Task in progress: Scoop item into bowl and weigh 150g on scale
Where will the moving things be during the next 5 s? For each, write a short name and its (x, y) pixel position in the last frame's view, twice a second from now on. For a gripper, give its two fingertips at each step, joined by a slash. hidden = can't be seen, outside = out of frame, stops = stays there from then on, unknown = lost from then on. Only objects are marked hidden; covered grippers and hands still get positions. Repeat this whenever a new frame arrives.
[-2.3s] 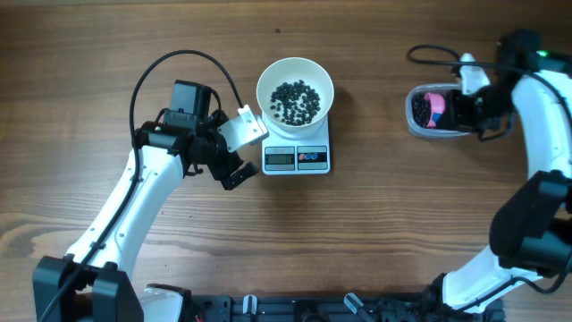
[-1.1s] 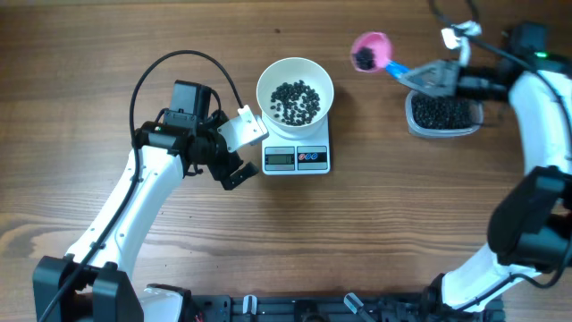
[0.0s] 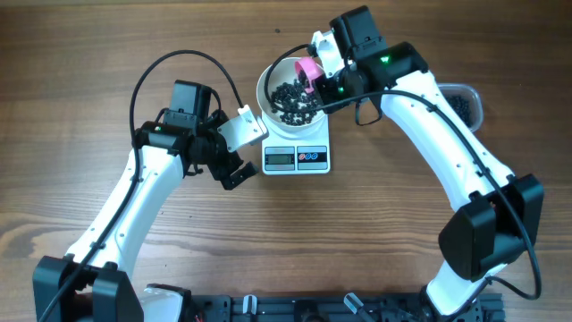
pink scoop with blue handle: (309, 73) (302, 73) (428, 72) hidden (433, 112) (446, 108) (452, 99) (386, 71) (320, 75) (304, 73) hidden
robot's right gripper: (320, 94)/(322, 93) (316, 92)/(318, 90) (433, 82)/(436, 82) (462, 123)/(465, 123) (435, 126)/(438, 126) (448, 121)/(450, 122) (473, 122)/(474, 123) (414, 94)/(415, 94) (331, 96)/(332, 96) (317, 94)/(319, 93) (322, 90)/(324, 89)

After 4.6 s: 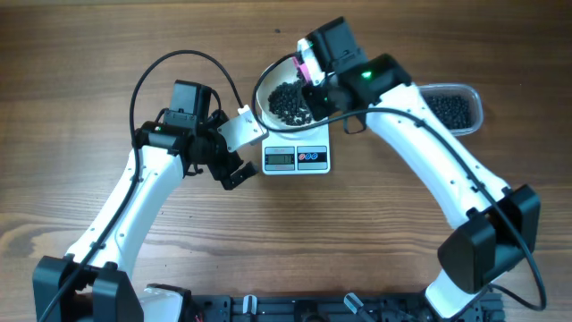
pink scoop with blue handle: (303, 72) hidden (420, 53) (449, 106) (444, 107) (440, 108) (436, 109) (447, 107) (448, 107) (433, 70) (333, 72)
robot's right gripper: (317, 94)/(319, 93) (320, 89)/(322, 88) (448, 88)/(451, 88) (455, 116)/(457, 116) (430, 122)/(432, 123) (442, 128)/(444, 128) (444, 128)/(446, 129) (446, 130)/(447, 131) (460, 130)/(461, 132) (445, 102)/(445, 103) (353, 98)/(354, 98)

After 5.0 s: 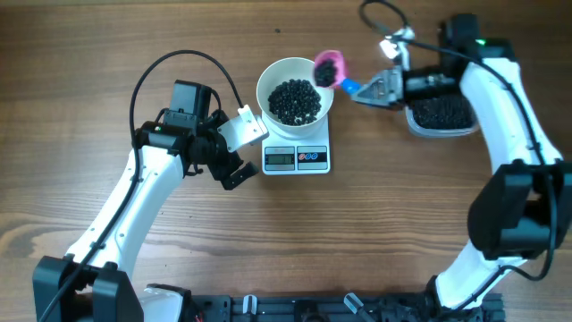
pink scoop with blue handle: (333, 72) (313, 72) hidden (465, 56) hidden hidden (433, 108) (427, 112) (459, 108) (393, 83) (329, 59)
robot's right gripper: (353, 98)/(354, 98) (324, 98)/(326, 97) (323, 93)/(325, 91) (416, 75)/(419, 75) (467, 122)/(470, 122) (461, 132)/(464, 132) (437, 139)/(439, 138) (430, 137)/(433, 137) (468, 133)/(469, 133) (431, 115)/(431, 115) (336, 91)/(338, 91)

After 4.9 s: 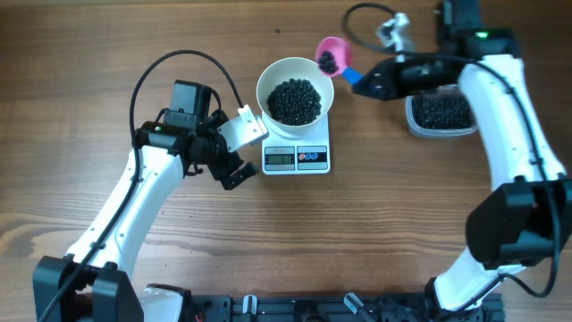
pink scoop with blue handle: (336, 59) (299, 61) (348, 46) hidden hidden (453, 99) (440, 111) (440, 112) (441, 111) (450, 102) (416, 88)
robot's right gripper: (351, 89)/(353, 89) (319, 93)/(321, 92) (362, 77)/(365, 76) (459, 106)/(462, 106) (466, 125)/(469, 125) (451, 138)/(454, 138) (442, 135)/(444, 135) (436, 136)/(438, 137) (446, 136)/(448, 137) (467, 133)/(467, 134) (426, 120)/(426, 120)

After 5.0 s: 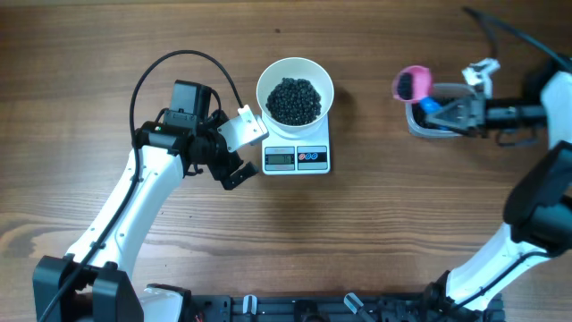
pink scoop with blue handle: (416, 88) (333, 62) (307, 72) (378, 76) (449, 81) (453, 96) (440, 110) (440, 113) (450, 106) (418, 86) (324, 59)
robot's right gripper: (426, 120)/(426, 120) (352, 93)/(353, 93) (325, 102)/(327, 100) (330, 96)/(332, 95) (455, 97)/(458, 97) (456, 141)/(459, 141) (434, 142)/(437, 142) (432, 142)/(434, 143) (463, 136)/(465, 137) (424, 119)/(424, 120) (337, 95)/(339, 95)

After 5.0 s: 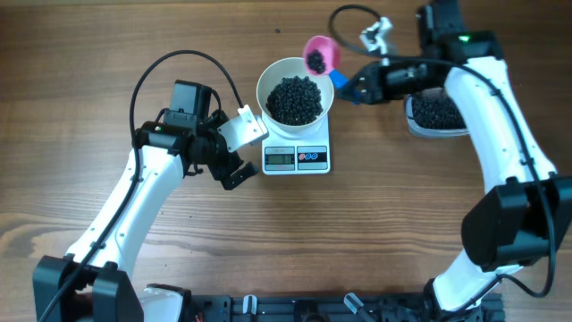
pink scoop with blue handle: (324, 59) (315, 61) (306, 62) (344, 76) (393, 93) (442, 109) (441, 102) (440, 96) (421, 84) (340, 60) (304, 71)
robot's right gripper: (337, 95)/(339, 95) (323, 105)/(326, 104) (325, 100)/(327, 98) (412, 92)/(415, 92) (456, 123)/(459, 124) (439, 138)/(441, 139) (434, 139)/(435, 140) (458, 135)/(459, 136) (426, 118)/(427, 119) (347, 91)/(349, 91) (321, 102)/(323, 100)

